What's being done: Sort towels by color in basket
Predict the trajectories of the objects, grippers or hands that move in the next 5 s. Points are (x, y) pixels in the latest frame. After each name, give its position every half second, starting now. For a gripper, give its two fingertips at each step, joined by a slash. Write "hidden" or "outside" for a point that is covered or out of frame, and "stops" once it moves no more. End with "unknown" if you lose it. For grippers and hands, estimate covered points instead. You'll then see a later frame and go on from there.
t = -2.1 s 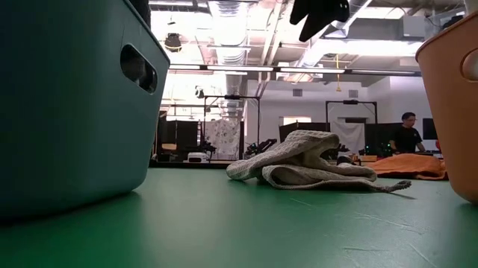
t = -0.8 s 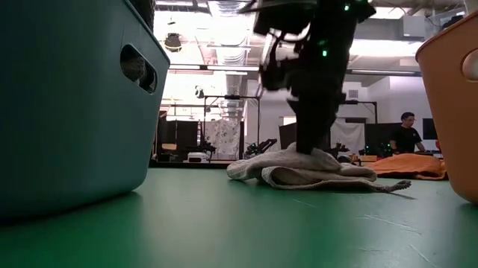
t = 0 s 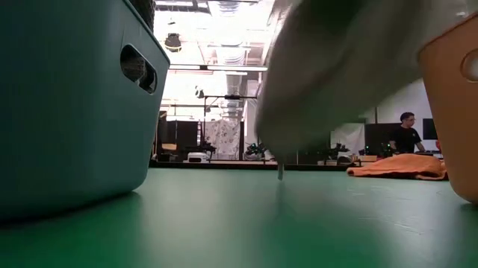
beige waffle towel: (347, 67) hidden hidden hidden hidden (468, 43) stops
orange towel: (402, 167) (402, 167) (402, 167) (402, 167) (402, 167) (402, 167) (402, 167) (402, 167) (397, 167) (371, 168) (275, 78)
robot's left gripper: (122, 12)/outside (129, 20)/outside (125, 25)/(137, 1) (125, 25)/(137, 2) (115, 33)/(127, 12) (115, 33)/(125, 13) (114, 34)/(124, 14) (114, 34)/(124, 14) (111, 33)/(120, 12) (117, 29)/(124, 7) (177, 15)/outside
robot's right gripper: outside outside outside outside outside outside (475, 25)/(459, 64) (398, 141)/(410, 134) (397, 171)/(412, 165) (357, 173)/(358, 173) (272, 69)/(272, 71)

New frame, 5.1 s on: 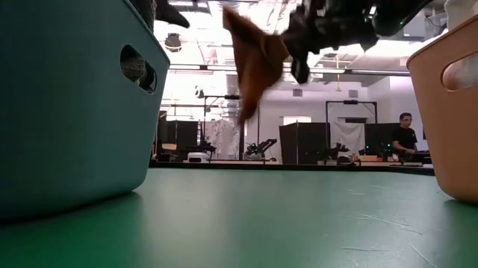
orange towel: (255, 60) (229, 10) (226, 16) (236, 14) (216, 12) (158, 10) hidden hidden hidden hidden hidden
robot's left gripper: (192, 15)/outside outside outside outside outside outside outside outside outside outside outside
robot's right gripper: (263, 43)/(263, 46) outside outside outside outside outside/(257, 21) outside/(256, 18) outside/(258, 13) outside outside outside

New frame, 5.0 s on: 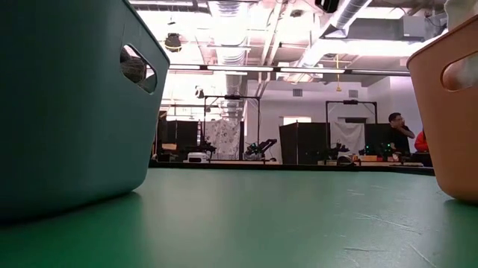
robot's left gripper: outside outside outside outside (45, 119)/(33, 100) (51, 15)/outside outside (61, 130)/(34, 118) outside (126, 15)/outside (83, 150)/(76, 148)

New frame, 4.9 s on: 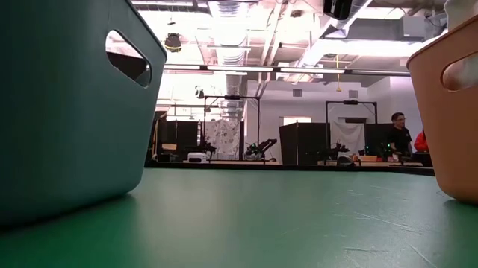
robot's left gripper: (85, 139)/(77, 136) (87, 61)/(73, 50) outside (128, 2)/outside (192, 25)/(192, 21) (164, 60)/(164, 60) (144, 61)/(144, 61) (126, 63)/(126, 63) (125, 50)/(125, 50) (128, 69)/(128, 69) (129, 72)/(129, 72)
robot's right gripper: outside outside outside outside outside/(353, 19) outside/(382, 30) (385, 21)/(381, 52) (379, 37)/(377, 65) (372, 41)/(366, 70) (370, 48)/(366, 76) (367, 66)/(366, 93)

